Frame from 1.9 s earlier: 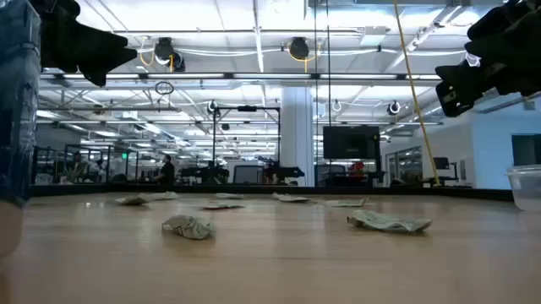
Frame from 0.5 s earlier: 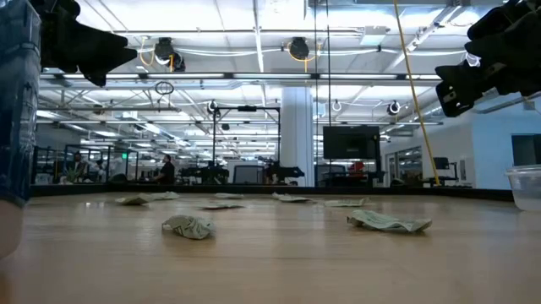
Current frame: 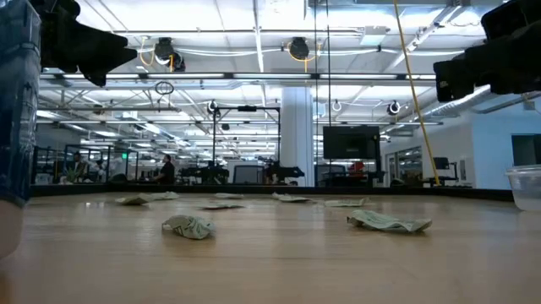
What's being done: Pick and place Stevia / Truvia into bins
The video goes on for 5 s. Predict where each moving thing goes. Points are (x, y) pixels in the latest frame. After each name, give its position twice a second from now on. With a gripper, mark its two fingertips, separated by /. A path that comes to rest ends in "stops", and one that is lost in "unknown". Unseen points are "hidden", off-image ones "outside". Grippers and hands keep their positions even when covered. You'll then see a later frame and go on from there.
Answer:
crumpled green sweetener packet: (346, 203) (346, 203) (346, 203) (346, 203) (346, 203) (346, 203) (346, 203) (346, 203) (346, 203) (338, 203) (359, 159)
robot's left gripper: (138, 55)/(128, 44) (138, 55)/(128, 44) outside outside outside outside outside stops
robot's right gripper: (459, 77)/(432, 87) (423, 56)/(410, 75) outside outside outside/(301, 5) outside/(334, 8) (372, 155)/(363, 154) (360, 193)/(354, 187) (364, 208)/(357, 202) (355, 216)/(352, 213) (359, 167)/(359, 167)

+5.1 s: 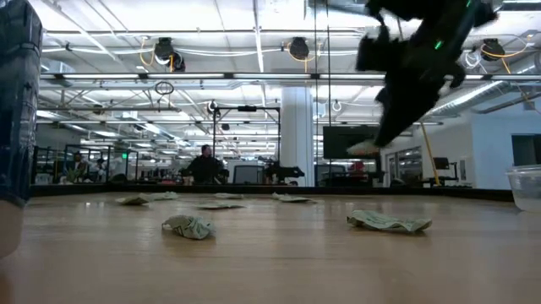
crumpled green sweetener packet: (364, 148) (532, 142) hidden hidden hidden hidden hidden hidden hidden hidden hidden
crumpled green sweetener packet: (294, 199) (294, 199) (294, 199) (294, 199) (294, 199) (294, 199) (294, 199) (295, 197) (297, 194) (367, 177) (482, 152)
robot's right gripper: (379, 144)/(378, 144) outside outside outside (497, 79)/(486, 97) (309, 107)/(311, 114) (295, 190)/(298, 192) (298, 200)/(301, 200) (300, 208)/(302, 208) (334, 145)/(334, 145) (508, 125)/(507, 126)

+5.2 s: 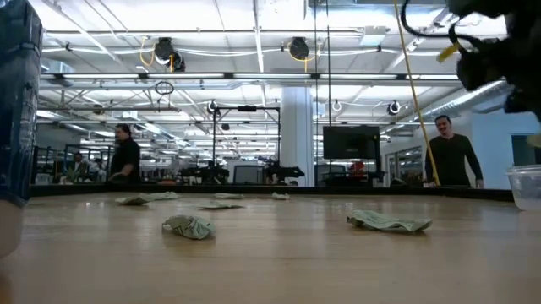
robot's left gripper: outside outside (187, 7)/outside (154, 107)/(164, 102) (136, 163)/(145, 162) (157, 178)/(165, 172) (147, 197)/(156, 192) (154, 197)/(154, 197) (167, 192)/(167, 191) (164, 194)/(171, 189) (167, 193)/(174, 187)
robot's right gripper: outside outside outside (388, 9)/(386, 19) outside/(340, 6) outside/(324, 17) (322, 3)/(322, 21) (322, 5)/(322, 23) (301, 56)/(306, 73) (285, 33)/(288, 52) (285, 31)/(288, 50)

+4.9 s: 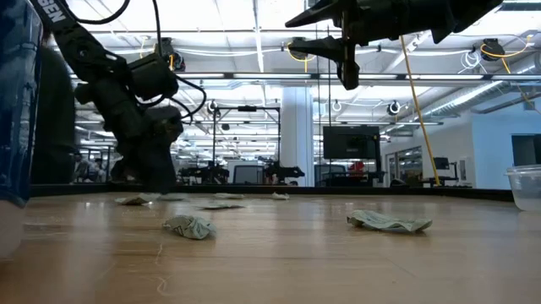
crumpled green sweetener packet: (172, 197) (173, 195) (175, 192) (207, 154) (255, 54) (274, 3) (274, 2) (273, 4) (281, 23) (376, 75) (533, 131)
robot's left gripper: (168, 192)/(176, 184) (164, 195)/(171, 191) (159, 199)/(162, 198) (204, 166)/(205, 165) (258, 50)/(258, 48) (270, 3)/outside (271, 7)/(271, 2) (271, 10)/(271, 2) (270, 14)/(270, 0) (271, 20)/(270, 6) (273, 25)/(273, 12)
robot's right gripper: (285, 31)/(288, 50) (285, 31)/(287, 49) (285, 31)/(287, 49) (285, 32)/(288, 50) (274, 36)/(274, 53) outside/(269, 14) outside/(269, 14) (270, 8)/(269, 9) (269, 17)/(269, 18) (375, 83)/(375, 84) outside

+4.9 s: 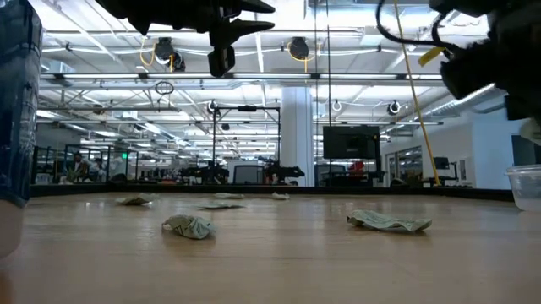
crumpled green sweetener packet: (280, 196) (280, 196) (280, 196) (280, 196) (280, 196) (280, 196) (280, 196) (281, 196) (281, 195) (284, 153) hidden
robot's left gripper: (272, 25)/(273, 12) (273, 25)/(273, 12) (273, 25)/(273, 12) (272, 25)/(273, 11) outside outside (219, 10)/outside (220, 14)/(220, 3) stops
robot's right gripper: outside outside outside (471, 56)/(472, 68) outside (279, 120)/(286, 125) (280, 173)/(287, 175) (279, 195)/(286, 196) (283, 199)/(284, 199) (276, 154)/(276, 154) (474, 95)/(474, 95)

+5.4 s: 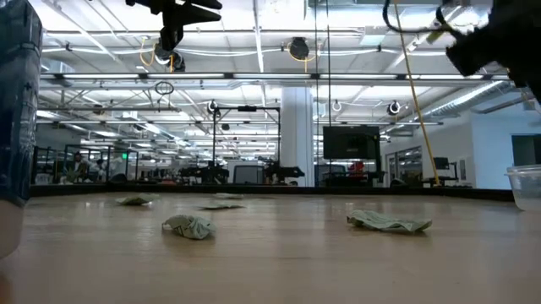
crumpled green sweetener packet: (389, 222) (389, 222) (389, 222) (389, 222) (389, 222) (389, 222) (389, 222) (389, 222) (381, 222) (448, 193) (515, 163)
clear plastic bin: (534, 187) (534, 187) (526, 188) (513, 188) stops
robot's left gripper: (220, 18)/(221, 8) (220, 18)/(221, 9) (220, 18)/(221, 8) (220, 18)/(221, 8) (220, 19)/(221, 9) (219, 21)/(220, 11) (218, 23)/(219, 13) (213, 33)/(214, 23) stops
robot's right gripper: outside outside (468, 141)/(472, 145) (337, 29)/(338, 38) (349, 32)/(342, 48) (376, 147)/(363, 162) (363, 204)/(349, 215) (382, 240)/(365, 244) (397, 260)/(391, 259) (391, 133)/(390, 135) (517, 142)/(513, 144)

